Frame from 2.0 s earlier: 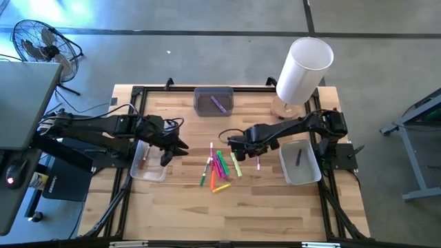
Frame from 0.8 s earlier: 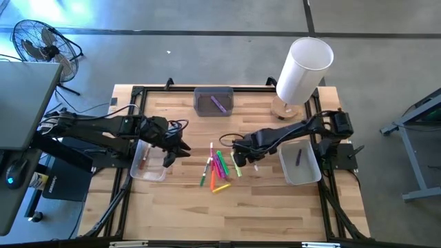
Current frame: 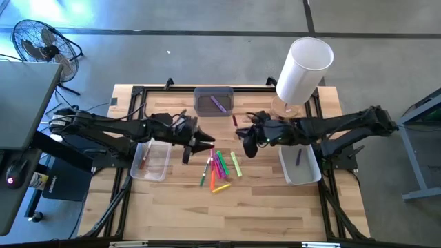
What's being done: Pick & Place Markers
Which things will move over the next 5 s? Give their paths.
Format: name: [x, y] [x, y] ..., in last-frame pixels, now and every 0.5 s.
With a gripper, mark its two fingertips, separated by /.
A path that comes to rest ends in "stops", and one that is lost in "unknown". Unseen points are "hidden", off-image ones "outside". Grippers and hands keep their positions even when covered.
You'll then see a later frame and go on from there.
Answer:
white marker with maroon cap: [236, 127] [231, 129] [229, 130] [229, 130] [229, 129] [227, 130] [193, 127] [162, 144] [158, 162] [160, 167] [160, 169]
robot's left gripper: [216, 141]/[215, 147] [227, 130]/[227, 139] [228, 123]/[228, 133] [231, 121]/[232, 131] [233, 120]/[234, 127] [233, 125]/[233, 126] [200, 117]/[201, 118] [167, 139]/[168, 140] [157, 151]/[161, 153] [161, 142]/[167, 147] [179, 139]/[179, 140]
robot's right gripper: [237, 132]/[237, 131] [231, 135]/[232, 134] [230, 135]/[230, 134] [230, 134]/[230, 133] [230, 134]/[230, 133] [231, 132]/[233, 128] [235, 135]/[239, 128] [236, 132]/[240, 126] [236, 132]/[240, 127] [238, 131]/[241, 128] [229, 127]/[229, 127]

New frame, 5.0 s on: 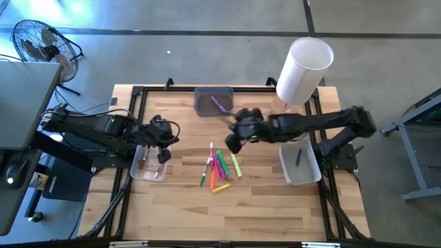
orange marker: [213, 180] [213, 180] [213, 180] [213, 180] [213, 180] [213, 180] [213, 180] [213, 180] [213, 180] [214, 178] [221, 166]
robot's left gripper: [179, 139]/[179, 140] [180, 143]/[180, 143] [196, 156]/[196, 156] [209, 158]/[209, 158] [214, 159]/[217, 162] [213, 166]/[218, 168] [207, 177]/[212, 179] [212, 180]/[217, 182] [211, 183]/[216, 184] [210, 185]/[211, 185] [219, 167]/[220, 167]
robot's right gripper: [229, 127]/[229, 127] [240, 141]/[240, 141] [253, 139]/[253, 139] [262, 142]/[262, 142] [263, 144]/[263, 144] [263, 145]/[263, 145] [263, 145]/[263, 145] [263, 145]/[263, 145] [263, 146]/[263, 146] [263, 146]/[263, 146] [257, 145]/[257, 145]

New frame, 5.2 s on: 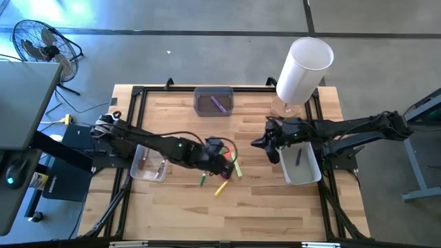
orange marker: [226, 159] [244, 145] [249, 143] [252, 143] [260, 142] [278, 148] [289, 160] stops
robot's left gripper: [226, 160]/[227, 161] [244, 146]/[244, 147] [251, 144]/[252, 145] [252, 144]/[252, 145] [248, 142]/[250, 144] [222, 138]/[225, 142] [216, 147]/[219, 151] [211, 150]/[213, 155] [216, 149]/[218, 152] [217, 149]/[221, 152] [220, 152]/[224, 155]
robot's right gripper: [251, 145]/[251, 144] [251, 144]/[250, 139] [251, 143]/[250, 140] [251, 141]/[250, 140] [251, 143]/[251, 142] [279, 144]/[280, 143] [290, 157]/[294, 155] [283, 148]/[284, 147] [263, 135]/[263, 135] [260, 138]/[260, 138] [259, 140]/[259, 140]

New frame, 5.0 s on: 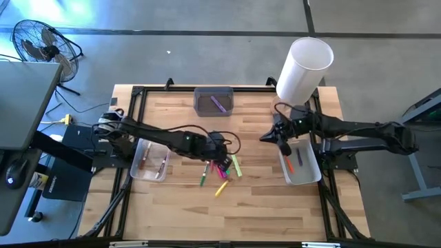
light green highlighter: [236, 164] [236, 164] [236, 164] [236, 164] [236, 162] [233, 150] [231, 138] [228, 126] [224, 114] [221, 102] [220, 99]
robot's left gripper: [220, 152]/[224, 155] [214, 147]/[214, 148] [195, 147]/[195, 147] [186, 152]/[186, 152] [185, 153]/[185, 153] [184, 155]/[184, 155] [185, 154]/[185, 154] [187, 149]/[187, 150] [188, 136]/[188, 136] stops
robot's right gripper: [259, 140]/[259, 140] [250, 141]/[250, 141] [237, 141]/[237, 141] [231, 148]/[232, 148] [231, 156]/[235, 153] [233, 161]/[237, 158] [236, 156]/[237, 155] [210, 119]/[211, 117] [209, 91]/[210, 89] [214, 94]/[218, 88] [228, 103]/[230, 100]

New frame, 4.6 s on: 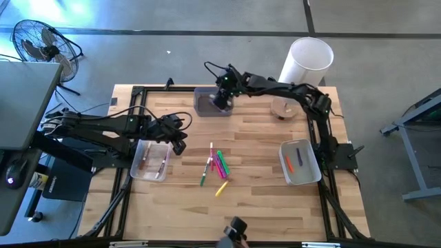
white marker with red cap: [212, 156] [212, 156] [212, 156] [212, 156] [212, 156] [209, 157] [205, 159] stops
robot's left gripper: [187, 135]/[187, 136] [186, 133]/[189, 137] [198, 137]/[200, 142] [211, 145]/[214, 149] [212, 148]/[216, 150] [211, 145]/[215, 146] [211, 148]/[216, 150] [212, 145]/[216, 146] [206, 151]/[209, 155] [208, 158]/[207, 163] [209, 155]/[208, 160]
robot's right gripper: [216, 95]/[220, 89] [230, 109]/[231, 107] [251, 131]/[252, 131] [269, 134]/[269, 134] [270, 140]/[270, 140] stops

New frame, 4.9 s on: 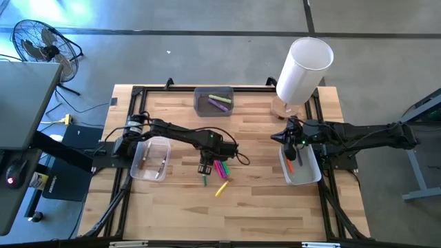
white marker with red cap: [204, 161] [204, 161] [205, 160] [204, 158] [206, 151] [192, 149] [167, 153] [147, 156] stops
purple marker: [220, 166] [220, 166] [222, 166] [231, 163] [242, 160] [253, 157] [263, 155] [271, 152] stops
green marker: [223, 163] [223, 163] [226, 162] [238, 159] [253, 154] [264, 151] [270, 149] [274, 148] stops
robot's left gripper: [209, 155]/[208, 160] [210, 156]/[208, 161] [209, 158]/[207, 162] [208, 159]/[208, 160] [216, 153]/[216, 154] [193, 144]/[193, 145] [159, 153]/[160, 154] [155, 153]/[158, 155] [161, 146]/[164, 149] [195, 136]/[196, 137] [201, 151]/[201, 151]
robot's right gripper: [270, 138]/[270, 138] [270, 138]/[270, 138] [270, 138]/[270, 137] [270, 137]/[270, 137] [270, 138]/[270, 138] [270, 138]/[270, 138] [267, 136]/[267, 136] [267, 133]/[267, 133] [266, 132]/[267, 132] [267, 131]/[267, 131] [260, 129]/[260, 129]

